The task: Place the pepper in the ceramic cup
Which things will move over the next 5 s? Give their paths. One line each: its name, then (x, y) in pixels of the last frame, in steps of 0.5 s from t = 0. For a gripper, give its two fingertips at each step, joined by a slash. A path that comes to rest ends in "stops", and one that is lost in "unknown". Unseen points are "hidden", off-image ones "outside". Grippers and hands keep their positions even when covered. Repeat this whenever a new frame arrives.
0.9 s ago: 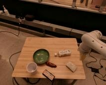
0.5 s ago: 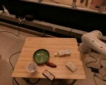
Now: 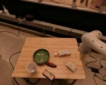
robot's right gripper: (81, 60)/(79, 51) (81, 60)/(79, 51) (81, 60)/(79, 51) (78, 58)/(75, 49) (77, 58)/(74, 48) (76, 57)/(72, 48) (74, 57)/(71, 48) (71, 57)/(68, 49) (69, 56)/(66, 49) stops

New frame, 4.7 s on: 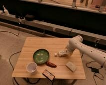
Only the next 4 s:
white plastic bottle: (63, 53) (63, 53) (63, 53) (62, 51) (59, 47) (53, 47) (49, 49) (46, 52) (44, 54)
robot's right gripper: (69, 56)/(66, 49) (69, 57)/(66, 50) (68, 54)/(67, 51) (68, 51)/(67, 48) (66, 48)/(65, 45) (59, 47)/(58, 45) (54, 51)/(51, 46) (52, 54)/(47, 46) (53, 55)/(47, 47)

